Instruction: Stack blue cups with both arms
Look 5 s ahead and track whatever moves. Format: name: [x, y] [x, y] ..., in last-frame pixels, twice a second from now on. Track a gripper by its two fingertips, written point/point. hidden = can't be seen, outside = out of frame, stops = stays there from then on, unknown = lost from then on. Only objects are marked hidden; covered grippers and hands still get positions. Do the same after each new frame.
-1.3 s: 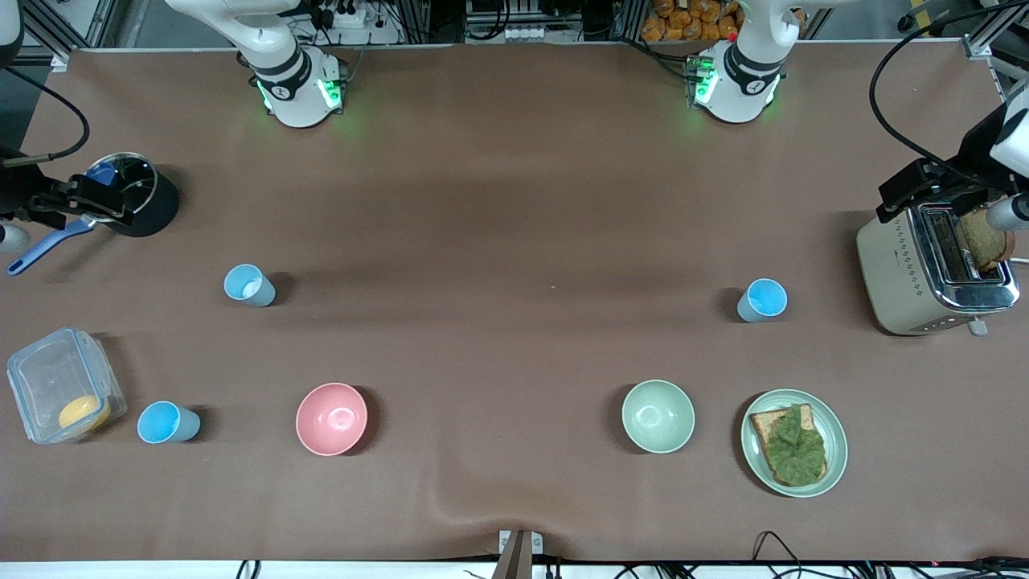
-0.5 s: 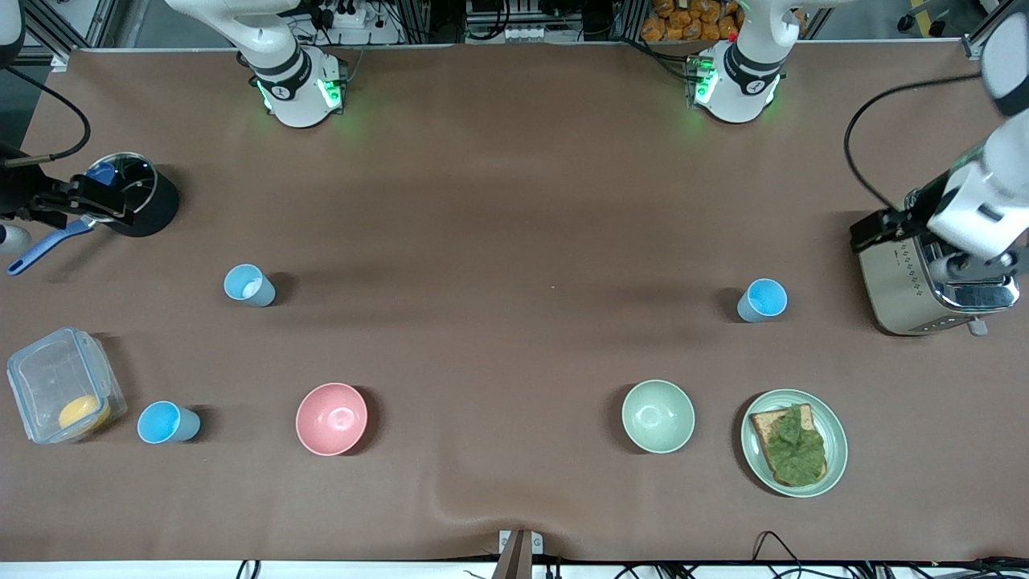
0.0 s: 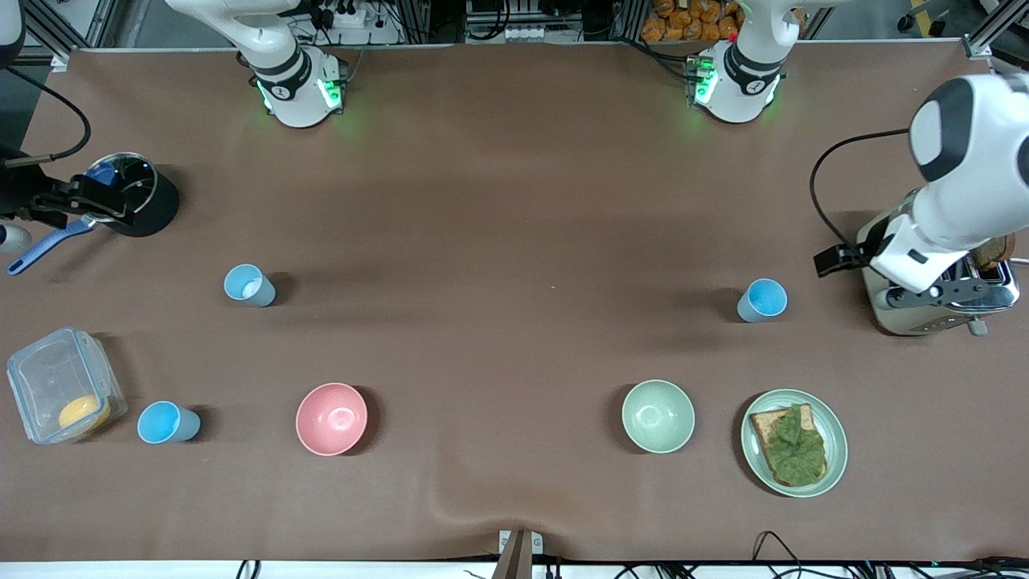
pale blue cup: [249, 285] [249, 285] [249, 285] [249, 285] [249, 285] [251, 283] [260, 281] [346, 270] hidden [484, 280] hidden
robot's left gripper: [821, 274]/[874, 267] [798, 291]/[845, 285] [781, 298]/[825, 292] [769, 303]/[812, 297] [763, 302]/[806, 297] [763, 302]/[805, 297] [762, 302]/[805, 297] [765, 302]/[792, 299] [779, 307]/[780, 306] [791, 315]/[792, 315] [790, 300]/[792, 300]
robot's right gripper: [69, 223]/[131, 220] [125, 246]/[182, 242] [195, 285]/[243, 281] [229, 285]/[273, 280] [243, 282]/[284, 277] [263, 278]/[275, 276] [264, 275]/[266, 275] [359, 265]/[361, 265] [465, 267]/[467, 267] [494, 273]/[497, 273] [490, 269]/[524, 274]

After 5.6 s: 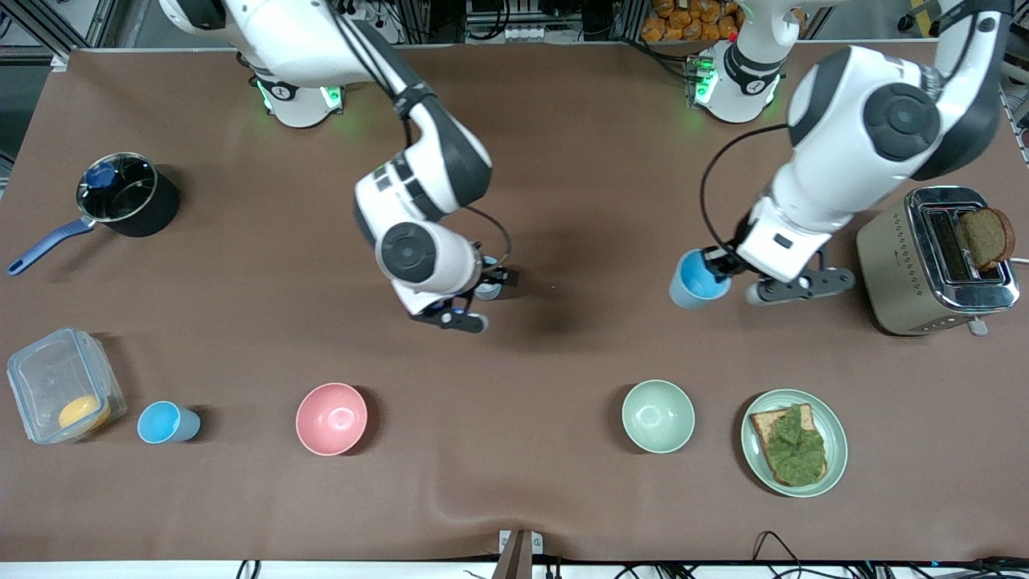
bright blue cup: [698, 278] [637, 257] [580, 244] [530, 247] [480, 249] [476, 260] [482, 272] stops
robot's left gripper: [720, 279]/[721, 279] [639, 248]/[640, 248] [610, 235]/[611, 234] [536, 226]/[537, 226] [496, 240]/[497, 240] [490, 252]/[491, 252] [502, 266]/[503, 266] [486, 277]/[514, 264] [596, 294]/[648, 271] [716, 293]/[775, 274] [809, 290]/[873, 277]
robot's right gripper: [461, 269]/[507, 277] [342, 282]/[392, 290] [177, 260]/[232, 265] [81, 195]/[139, 202] [62, 197]/[123, 202] [53, 203]/[116, 208] [48, 208]/[112, 213] [53, 211]/[117, 216] stops

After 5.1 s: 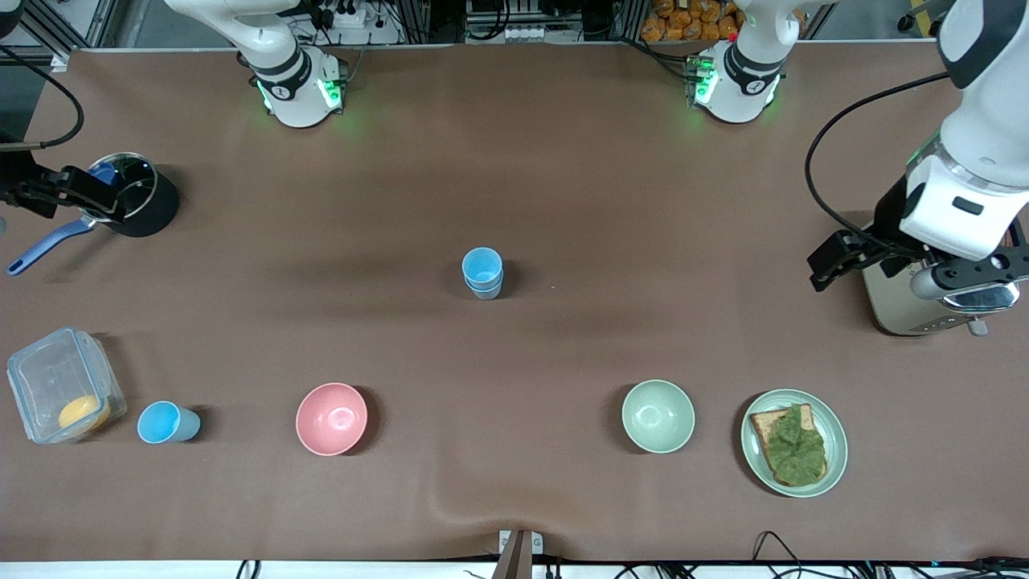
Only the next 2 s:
robot's left gripper: [818, 285]/[882, 271] [867, 254]/[933, 237] [885, 241]/[954, 228] [903, 236]/[975, 229] [903, 234]/[976, 227]

